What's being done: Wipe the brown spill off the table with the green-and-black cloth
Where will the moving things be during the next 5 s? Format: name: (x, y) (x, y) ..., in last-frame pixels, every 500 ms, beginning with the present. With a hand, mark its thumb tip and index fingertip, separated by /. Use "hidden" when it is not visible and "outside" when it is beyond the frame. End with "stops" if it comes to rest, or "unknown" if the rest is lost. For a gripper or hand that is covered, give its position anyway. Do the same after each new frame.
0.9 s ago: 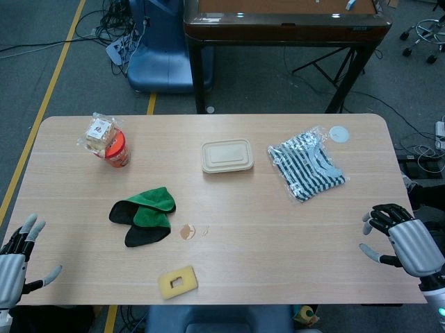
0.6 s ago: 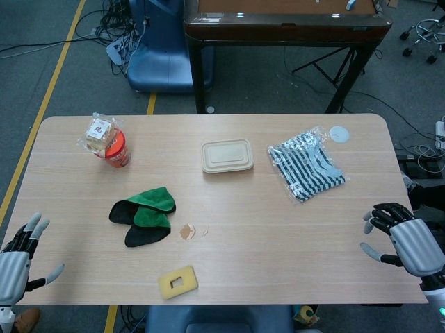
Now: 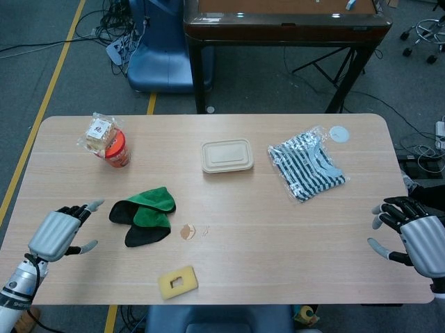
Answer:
green-and-black cloth: (144, 216) (144, 216) (144, 216) (144, 216) (143, 218) (138, 230) (149, 228) (169, 229) (179, 239) (191, 245) (173, 226)
left robot hand: (97, 241)/(104, 200) (122, 230)/(136, 193) (132, 227)/(146, 192) (141, 230)/(157, 194) (146, 232)/(157, 203) (144, 231)/(156, 211) (153, 229)/(161, 210) (174, 229)/(181, 211) (192, 242)/(202, 228) (204, 248)/(215, 234) (180, 222)/(189, 211)
right robot hand: (369, 239)/(375, 228) (369, 239)/(375, 228) (372, 239)/(379, 228) (377, 239)/(384, 228) (378, 239)/(385, 228) (378, 240)/(386, 229) (378, 241)/(385, 230) (382, 241)/(389, 230) (382, 242)/(389, 230) (385, 243)/(391, 232) (379, 242)/(386, 231)

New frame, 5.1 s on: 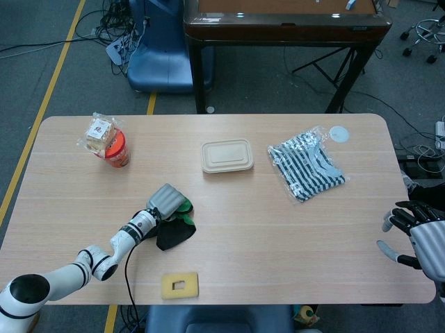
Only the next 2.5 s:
green-and-black cloth: (169, 223) (172, 234) (185, 241) (163, 210) (152, 207) (147, 206)
left robot hand: (175, 217)/(184, 206) (187, 237)/(197, 222) (198, 241)/(208, 228) (163, 200)/(169, 186) (151, 202)/(159, 169) (124, 206)/(125, 162)

